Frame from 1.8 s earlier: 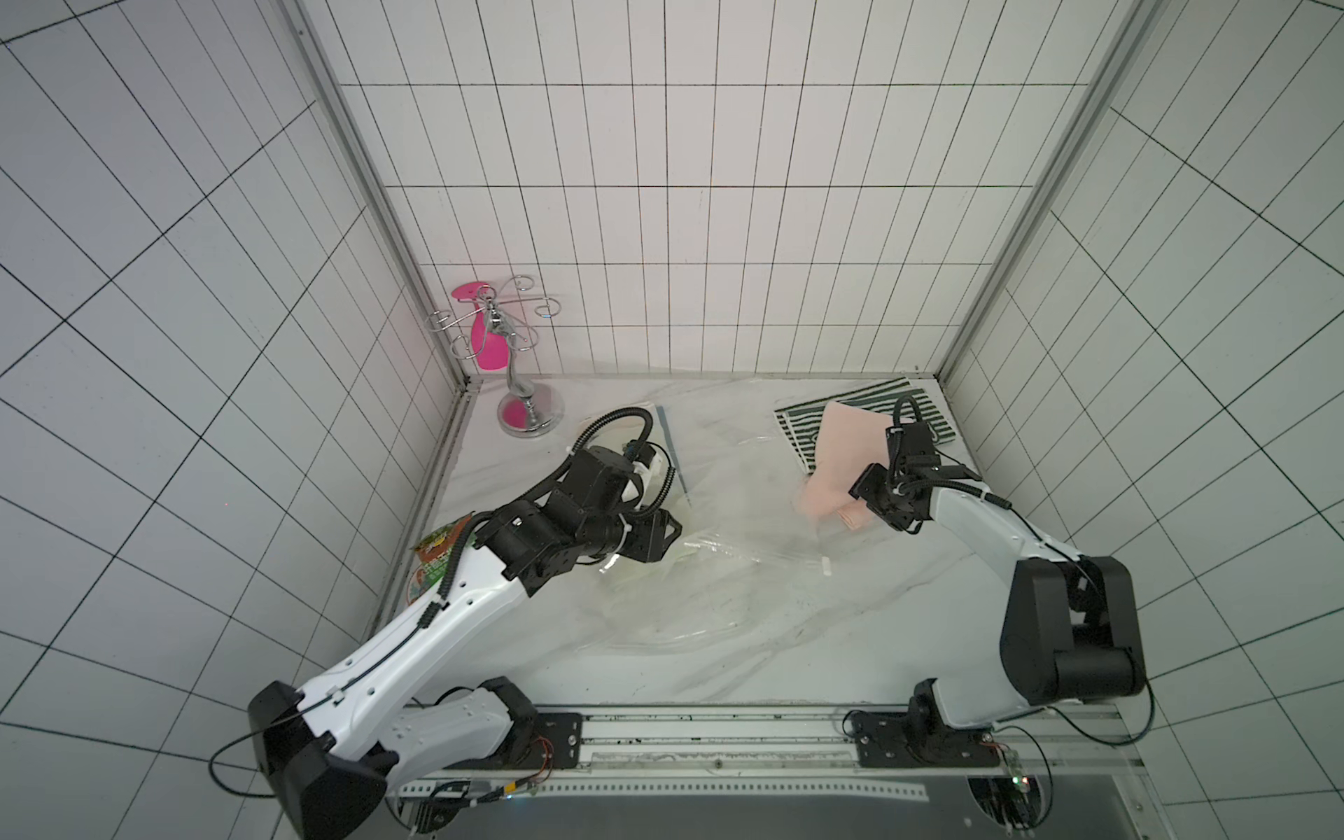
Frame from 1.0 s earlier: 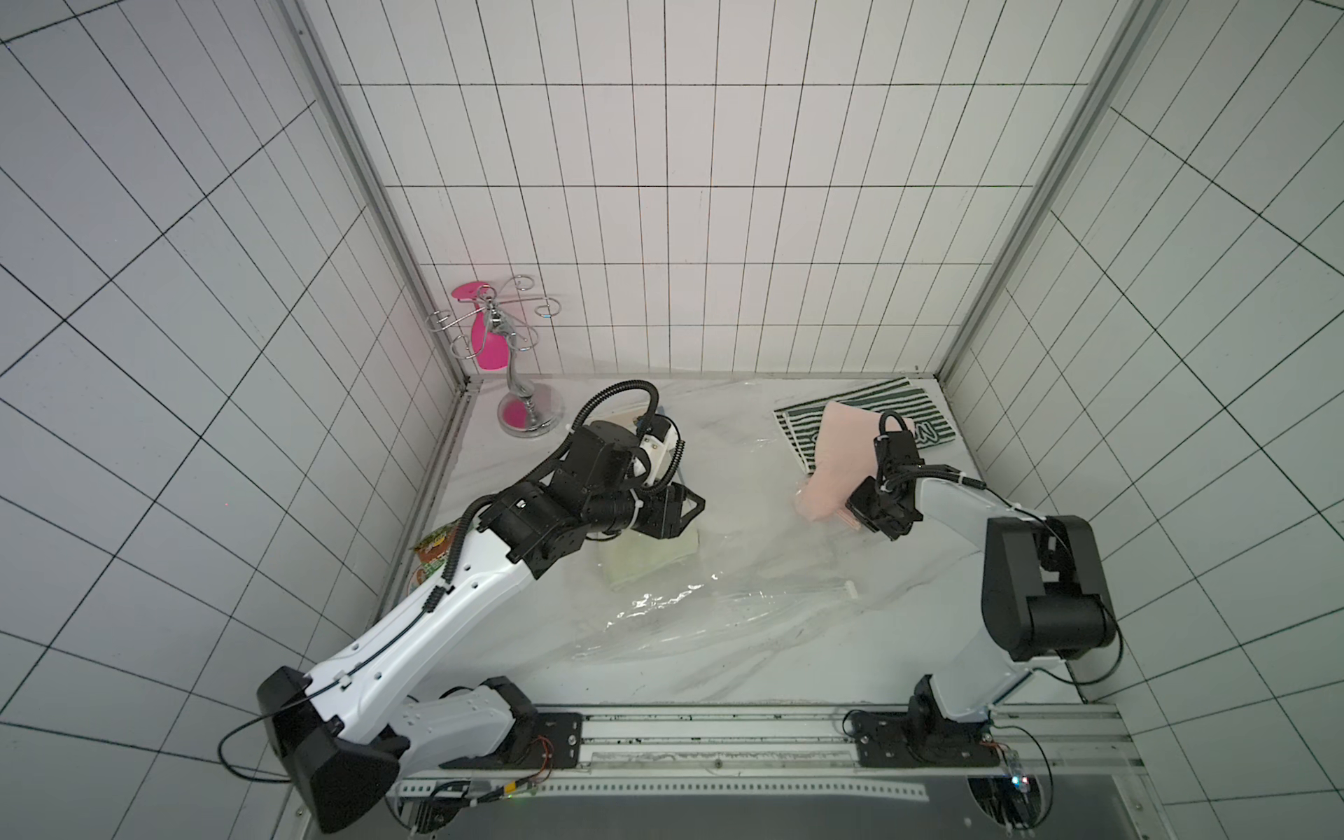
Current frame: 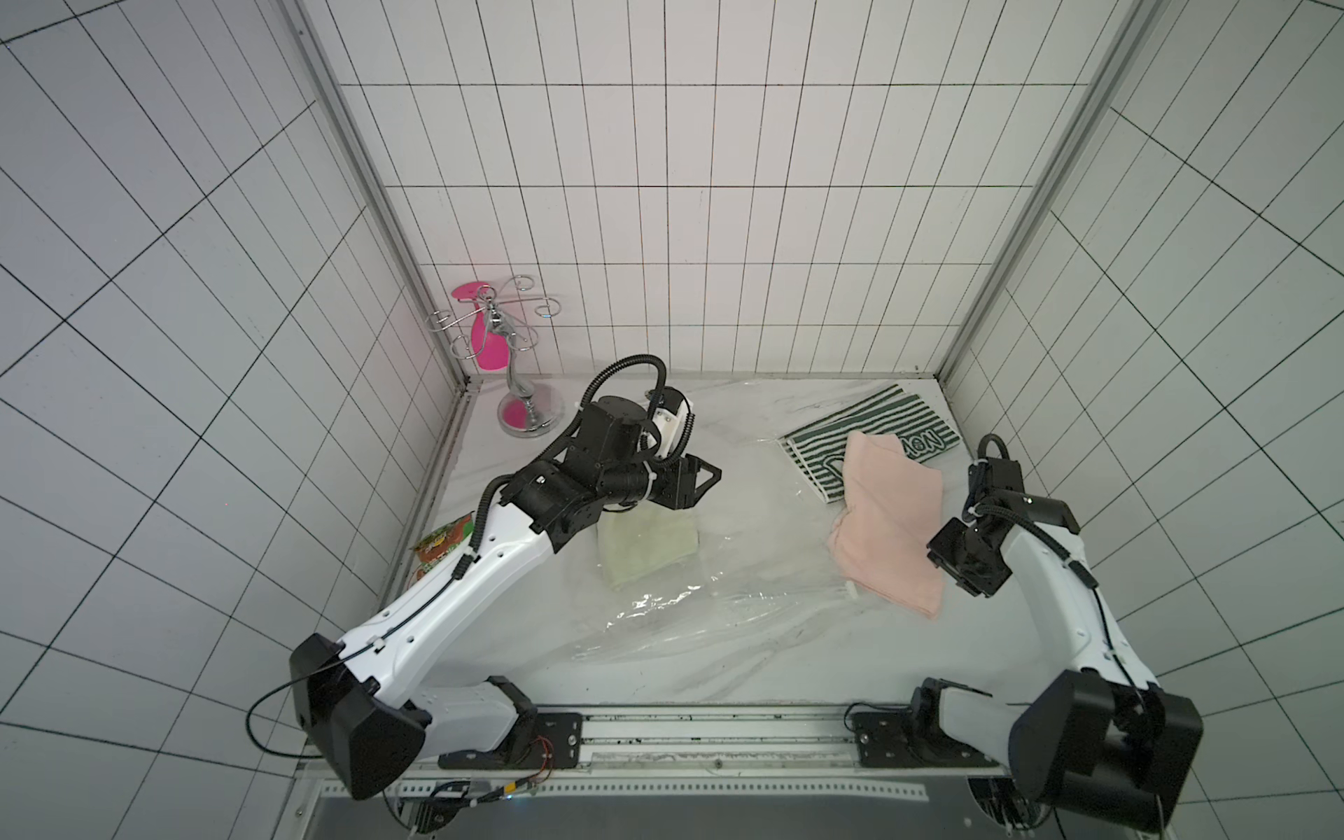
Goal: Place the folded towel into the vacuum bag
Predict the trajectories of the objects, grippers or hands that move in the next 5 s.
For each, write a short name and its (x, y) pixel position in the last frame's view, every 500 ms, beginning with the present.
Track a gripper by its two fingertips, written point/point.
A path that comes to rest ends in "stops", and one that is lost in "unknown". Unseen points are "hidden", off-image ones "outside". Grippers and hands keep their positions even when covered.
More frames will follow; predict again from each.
pink folded towel: (888, 525) (888, 525) (888, 525) (888, 525) (887, 526) (884, 528) (877, 521) (843, 496) (786, 533) (772, 575) (771, 572)
robot's left gripper: (694, 467)/(719, 475) (698, 469)/(722, 476) (692, 471)/(720, 478) (689, 471)/(718, 478) (688, 475)/(718, 481) (687, 474)/(716, 481) (680, 471)/(710, 478) (673, 468)/(704, 474) (601, 447)/(631, 441) (637, 482)/(664, 474) (678, 538)/(704, 527)
robot's right gripper: (939, 565)/(959, 582) (924, 512)/(954, 536) (868, 470)/(897, 482) (849, 500)/(879, 510) (845, 512)/(877, 521) (846, 515)/(860, 519) (859, 508)/(863, 509) (842, 462)/(847, 462) (769, 525)/(773, 524) (725, 582)/(752, 579) (753, 569)/(789, 565)

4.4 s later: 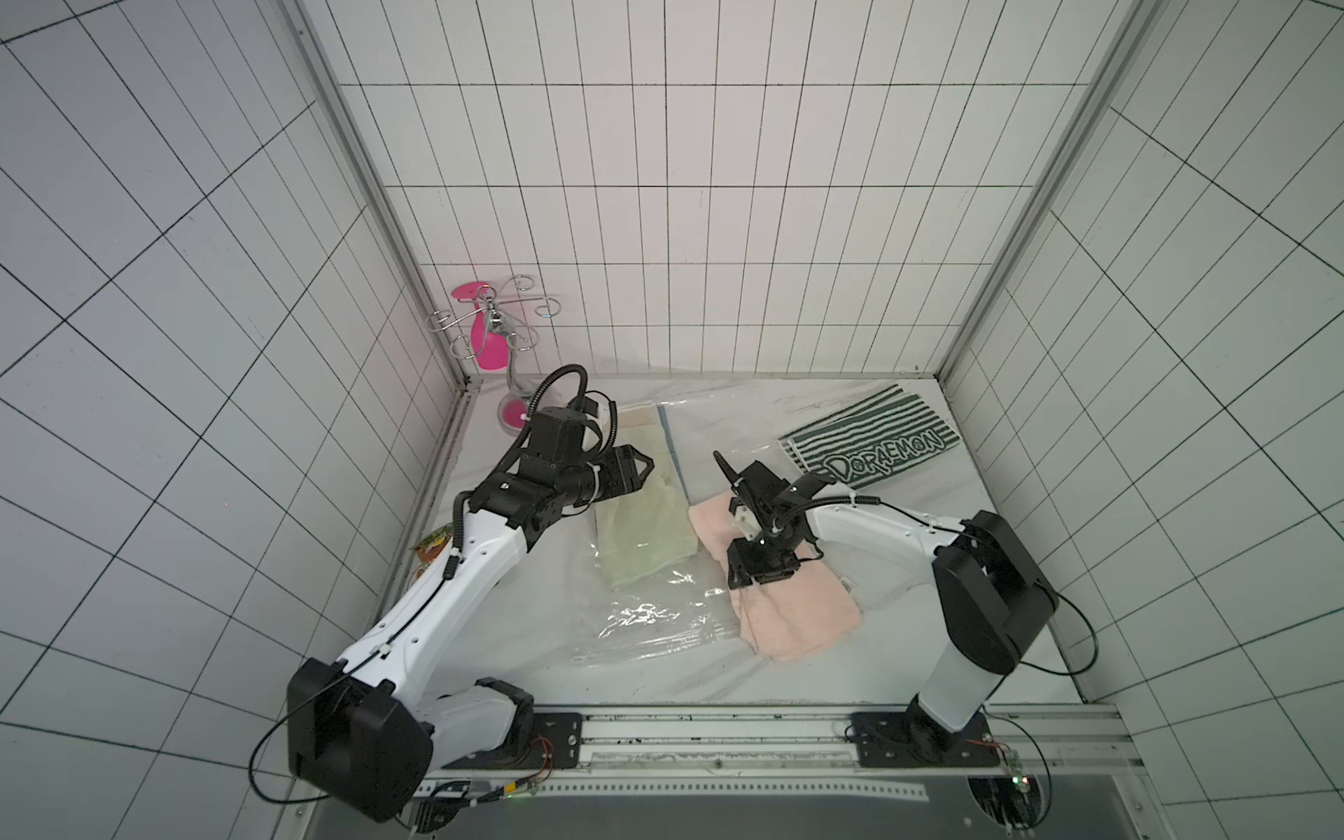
pink folded towel: (773, 575) (771, 571) (772, 575) (775, 580) (776, 586) (776, 593) (773, 595) (764, 592) (736, 529) (707, 539) (697, 550)
robot's left gripper: (626, 473)/(653, 465) (680, 539)/(707, 530) (658, 520)/(681, 505) (683, 541)/(709, 526) (709, 536)/(734, 520) (713, 523)/(736, 508) (721, 577)/(753, 548) (710, 515)/(711, 514) (691, 434)/(692, 433) (625, 488)/(627, 486) (604, 488)/(627, 470)
robot's right gripper: (731, 587)/(754, 582) (756, 550)/(789, 551) (741, 608)/(780, 597) (754, 606)/(761, 603) (768, 601)/(773, 598) (780, 593)/(784, 591) (774, 596)/(778, 594) (772, 598)/(776, 597) (765, 543)/(769, 541) (684, 627)/(713, 609) (709, 556)/(742, 548)

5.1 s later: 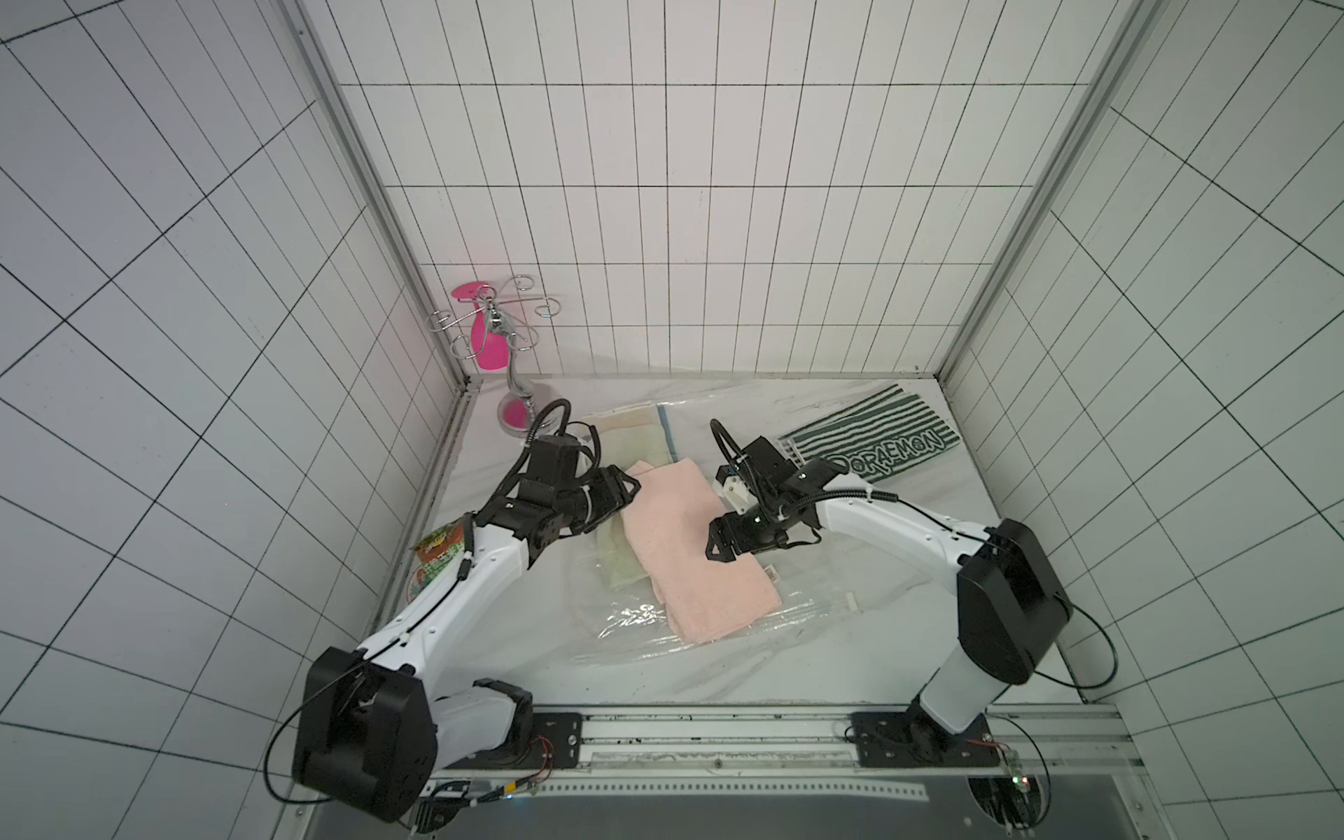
pink folded towel: (697, 550) (697, 550) (695, 548) (691, 540) (771, 477) (742, 499) (705, 528) (694, 537) (687, 546) (672, 558) (664, 554)
robot's left gripper: (613, 503)/(637, 485) (619, 528)/(644, 510) (630, 522)/(643, 513) (640, 484)/(641, 483) (717, 408)/(718, 408) (644, 509)/(645, 509) (638, 485)/(639, 485) (636, 492)/(637, 492) (644, 492)/(645, 492) (630, 501)/(642, 493) (598, 526)/(618, 512)
robot's right gripper: (709, 555)/(741, 547) (696, 613)/(732, 592) (685, 632)/(715, 610) (718, 587)/(720, 585) (804, 515)/(806, 513) (707, 637)/(726, 623) (726, 546)/(757, 543) (701, 530)/(719, 535) (696, 530)/(701, 529) (653, 548)/(687, 542) (650, 546)/(684, 542)

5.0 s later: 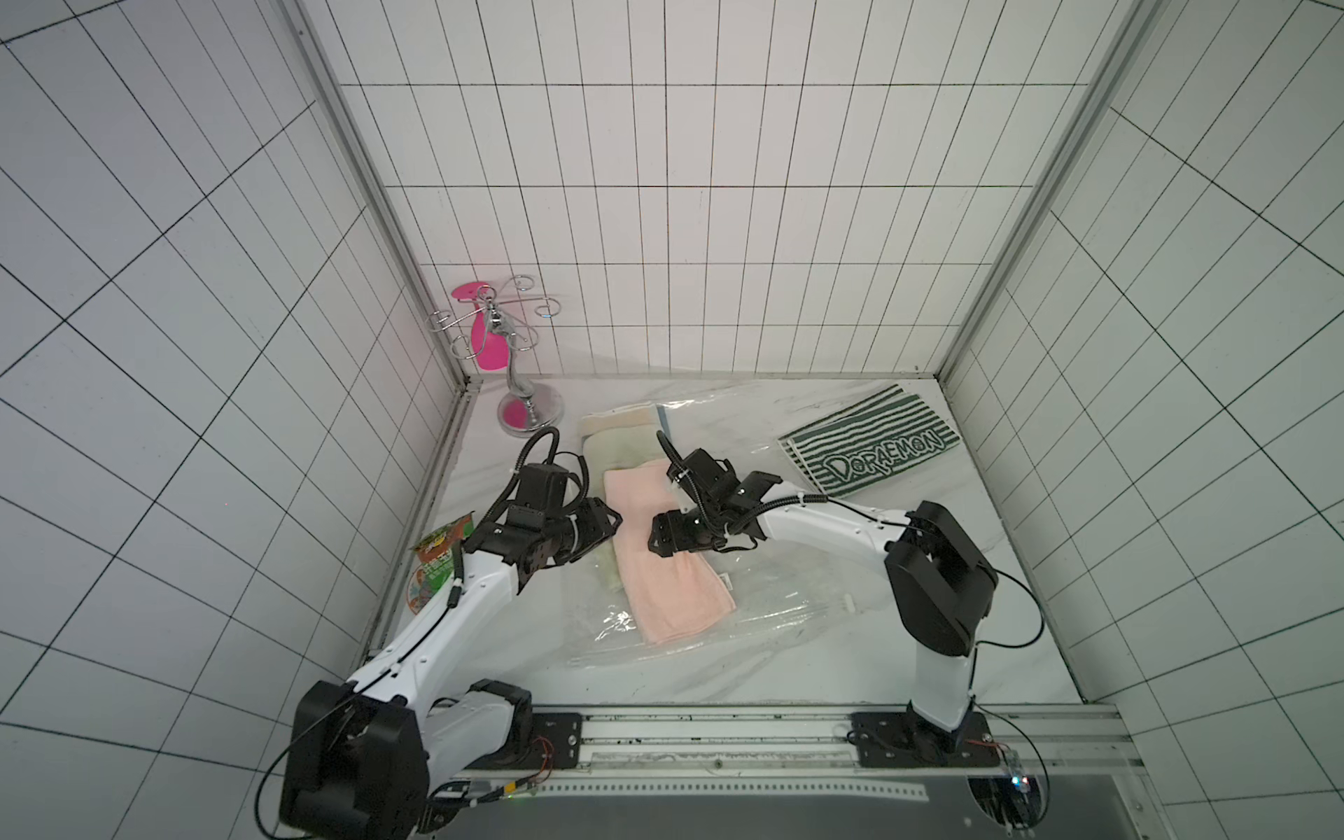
robot's left gripper: (599, 533)/(620, 519) (626, 593)/(649, 577) (615, 595)/(639, 578) (637, 573)/(653, 561) (649, 568)/(664, 559) (651, 577)/(667, 568) (627, 544)/(644, 533) (591, 548)/(606, 534) (606, 538)/(618, 524) (608, 534)/(619, 520) (586, 497)/(603, 481)
robot's right gripper: (650, 547)/(684, 542) (644, 547)/(678, 545) (643, 550)/(676, 550) (637, 552)/(668, 553) (619, 547)/(649, 552) (622, 564)/(650, 566) (637, 565)/(654, 565) (637, 569)/(658, 568) (624, 588)/(658, 577) (625, 591)/(660, 576) (645, 589)/(649, 587)

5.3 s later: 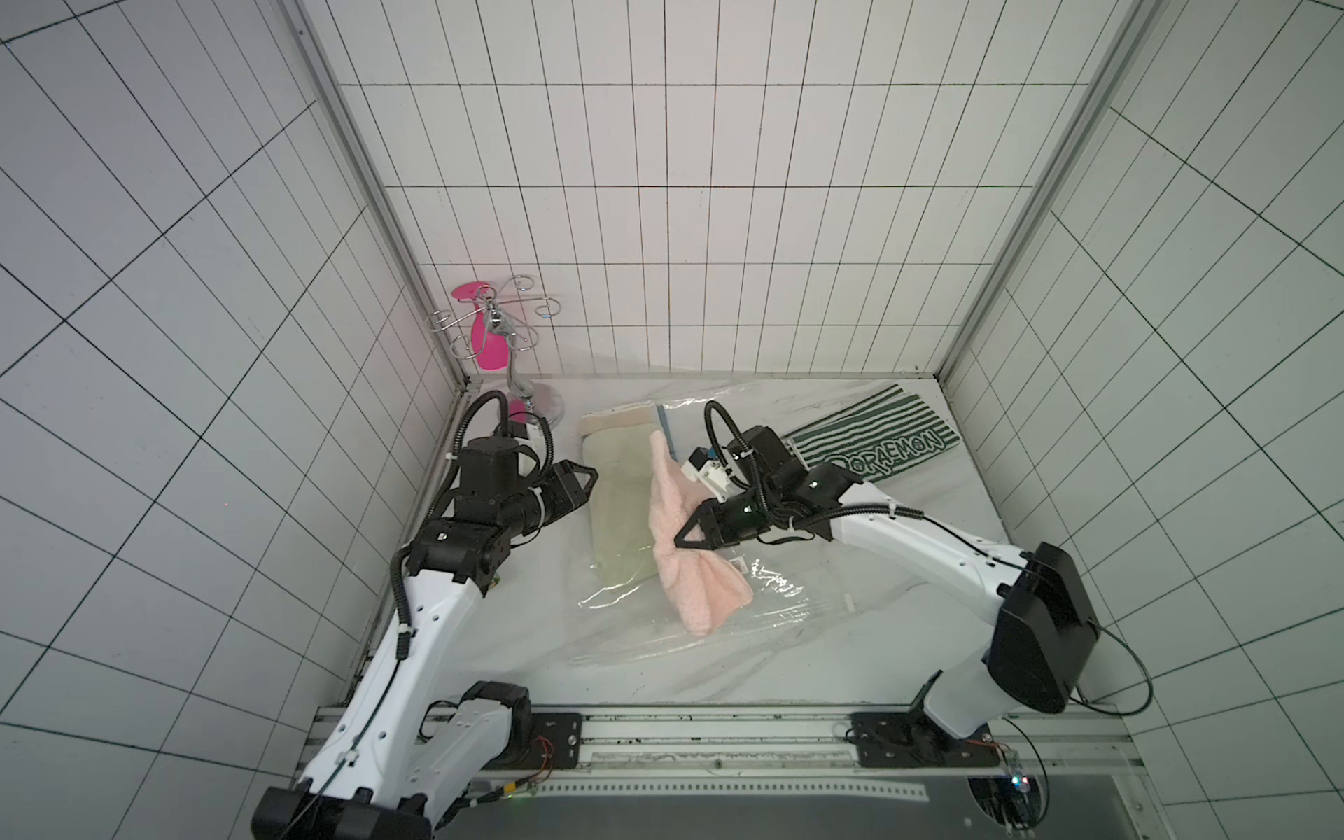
pink folded towel: (691, 546) (823, 533) (855, 537) (850, 535) (851, 536) (852, 546) (852, 555) (800, 604) (759, 595) (742, 565) (735, 538)
clear plastic vacuum bag: (703, 525) (708, 523) (710, 523) (710, 521) (708, 519) (706, 518) (704, 517) (694, 511) (691, 507) (694, 497) (695, 485)
robot's left gripper: (575, 487)/(596, 474) (701, 597)/(730, 617) (730, 598)/(762, 643) (716, 593)/(741, 641) (709, 583)/(729, 626) (709, 591)/(709, 592) (690, 523)/(691, 524) (702, 495)/(703, 496) (697, 476)/(698, 477) (726, 486)/(727, 487) (749, 490)/(750, 491)
robot's right gripper: (677, 542)/(681, 541) (808, 524)/(812, 525) (849, 524)/(854, 527) (844, 521)/(849, 524) (843, 523)/(847, 526) (842, 525)/(847, 528) (845, 536)/(850, 539) (784, 601)/(789, 597) (730, 599)/(735, 596) (741, 579)/(746, 579) (717, 518)/(722, 518)

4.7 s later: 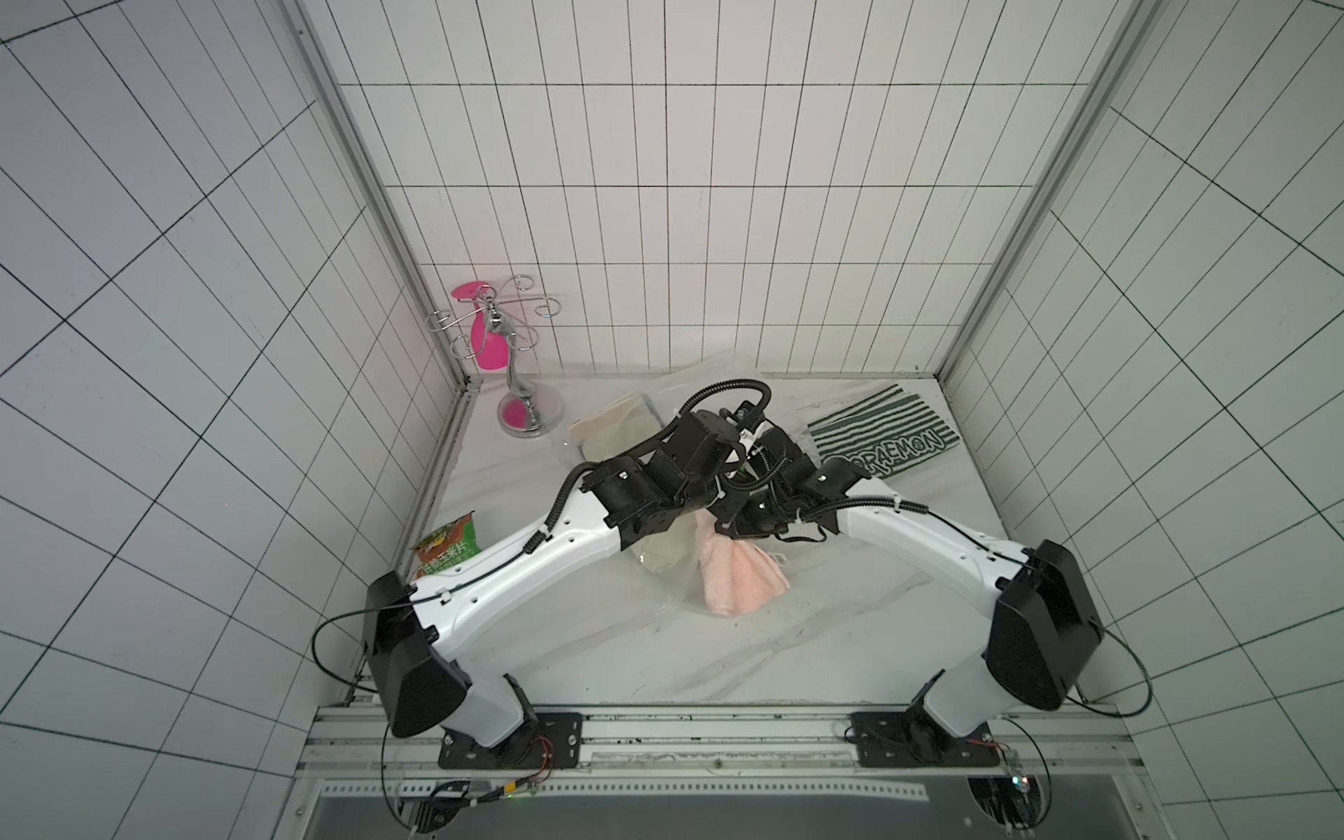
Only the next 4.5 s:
pink folded towel: (735, 550) (735, 527) (736, 531) (737, 535) (737, 538) (734, 538) (732, 538) (740, 535) (753, 521) (735, 533)
robot's left gripper: (742, 475)/(742, 476) (752, 482)/(753, 482) (745, 491)/(746, 492) (760, 482)/(761, 483) (761, 491)/(762, 492) (764, 497)/(764, 497) stops
robot's right gripper: (721, 527)/(726, 527) (719, 493)/(724, 492) (713, 511)/(745, 505) (731, 525)/(770, 528) (741, 552)/(756, 565) (728, 545)/(741, 578) (704, 540)/(707, 571) (747, 546)/(747, 548) (756, 516)/(758, 517) (732, 551)/(762, 547)

